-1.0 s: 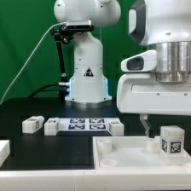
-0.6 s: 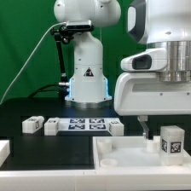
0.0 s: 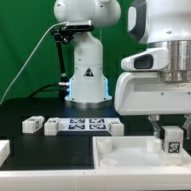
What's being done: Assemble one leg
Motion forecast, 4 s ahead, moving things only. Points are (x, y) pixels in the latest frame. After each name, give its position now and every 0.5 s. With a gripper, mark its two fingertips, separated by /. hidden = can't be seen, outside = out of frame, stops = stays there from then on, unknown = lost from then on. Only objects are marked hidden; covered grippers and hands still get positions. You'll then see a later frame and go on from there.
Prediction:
white table leg with markers: (172, 146) (171, 146) (171, 146) (171, 145) (172, 145) (172, 145) (168, 145) (164, 145) (160, 145)
white square tabletop: (142, 154) (142, 154) (142, 154) (141, 153) (141, 153) (141, 153) (138, 153) (134, 153) (130, 152)
gripper: (164, 138)/(180, 138) (164, 137)/(180, 139) (168, 136)/(177, 139) (170, 135)/(175, 139) (163, 133)/(188, 140) (156, 132)/outside (152, 134)/(189, 135) (161, 135)/(178, 135) (154, 134)/(171, 135)

